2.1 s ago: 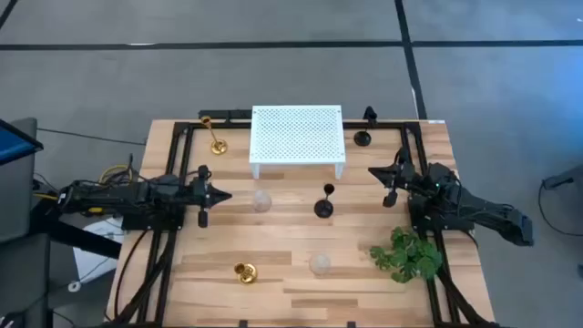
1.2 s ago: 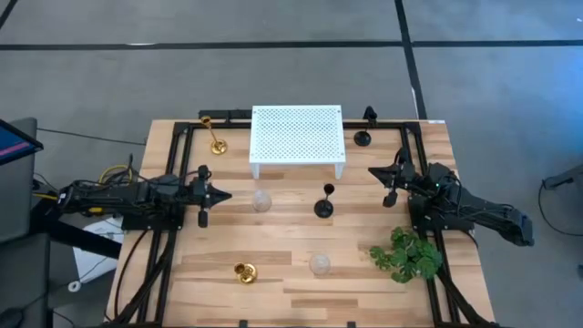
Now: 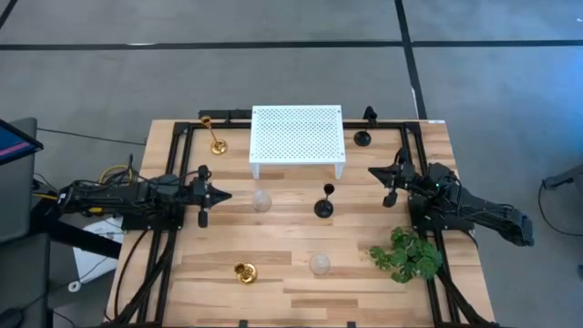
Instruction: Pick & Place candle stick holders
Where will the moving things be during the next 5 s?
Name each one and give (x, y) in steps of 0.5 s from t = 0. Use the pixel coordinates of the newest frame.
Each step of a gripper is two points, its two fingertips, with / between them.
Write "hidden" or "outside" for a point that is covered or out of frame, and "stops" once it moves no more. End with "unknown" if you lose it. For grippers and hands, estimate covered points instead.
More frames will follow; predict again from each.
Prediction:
robot's left gripper: (232, 195)/(232, 196) (232, 195)/(232, 196) (232, 195)/(232, 196) (232, 195)/(232, 196) (232, 195)/(232, 195) (232, 194)/(232, 195) (232, 193)/(232, 194) (232, 193)/(232, 194) (234, 188)/(234, 188) (242, 176)/(242, 176) (248, 175)/(248, 175)
robot's right gripper: (368, 169)/(368, 169) (368, 169)/(368, 169) (368, 169)/(368, 169) (368, 169)/(368, 169) (368, 169)/(368, 169) (368, 169)/(368, 169) (368, 168)/(368, 168) (368, 169)/(368, 169) (372, 162)/(372, 162) (376, 150)/(376, 150) (374, 143)/(374, 143)

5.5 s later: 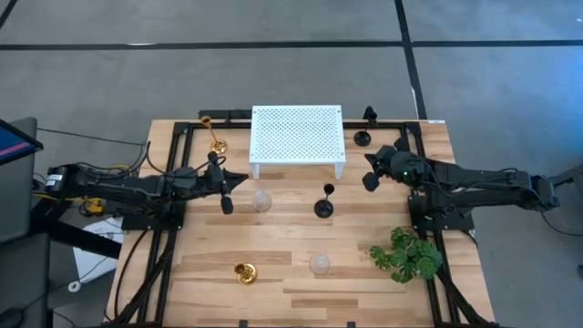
robot's right gripper: (365, 155)/(365, 155) (366, 154)/(366, 154) (367, 146)/(367, 146) (365, 144)/(367, 142) (364, 136)/(373, 130) (358, 133)/(370, 126) (358, 125)/(367, 121) (361, 124)/(368, 122) (355, 137)/(364, 133) (355, 132)/(365, 127) (359, 127)/(364, 125)

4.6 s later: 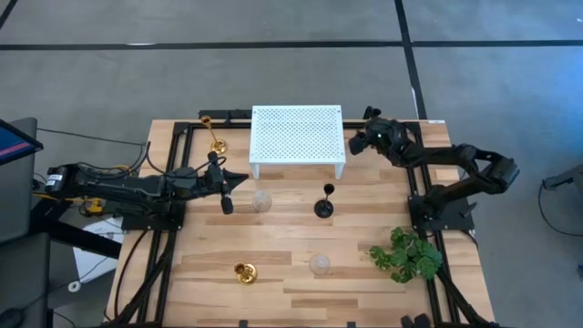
robot's right gripper: (356, 130)/(367, 125) (358, 128)/(361, 126) (360, 141)/(361, 139) (375, 144)/(375, 144) (371, 151)/(371, 151) (372, 137)/(372, 137) (368, 141)/(372, 135) (363, 131)/(375, 124) (359, 129)/(372, 122) (360, 125)/(367, 122) (364, 127)/(365, 127)

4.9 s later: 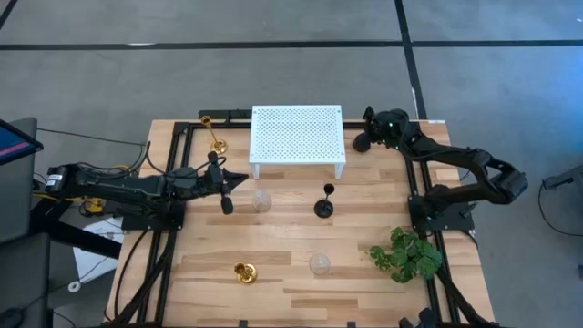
black candlestick holder: (363, 133) (371, 125) (359, 101) (331, 98) (328, 101) stops
robot's right gripper: (362, 126)/(363, 126) (375, 120)/(375, 120) (358, 93)/(358, 93) (329, 92)/(329, 92) (327, 94)/(327, 94) (327, 94)/(327, 94) (323, 95)/(323, 95) (323, 97)/(324, 96) (322, 103)/(328, 95) (335, 104)/(342, 93) (369, 120)/(371, 116)

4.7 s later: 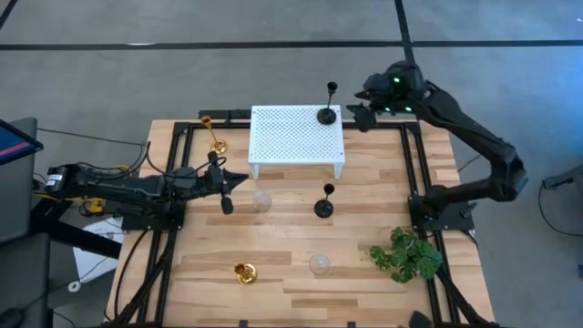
robot's left gripper: (248, 175)/(249, 175) (248, 175)/(249, 175) (248, 175)/(249, 175) (248, 175)/(249, 175) (248, 175)/(249, 175) (236, 161)/(236, 162) (211, 150)/(211, 150) (210, 153)/(210, 153) (209, 147)/(209, 147) stops
robot's right gripper: (348, 108)/(354, 97) (374, 126)/(374, 126) (363, 148)/(363, 147) (351, 162)/(351, 162) (348, 172)/(348, 172) stops

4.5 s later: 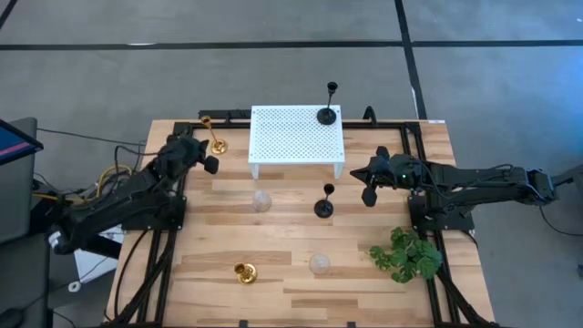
robot's left gripper: (209, 142)/(210, 142) (210, 145)/(210, 145) (210, 146)/(210, 146) (210, 142)/(211, 144) (210, 134)/(219, 140) (209, 133)/(220, 140) (210, 133)/(220, 139) (209, 130)/(220, 137) (209, 127)/(220, 132) (213, 128)/(215, 129) (215, 129)/(215, 129)

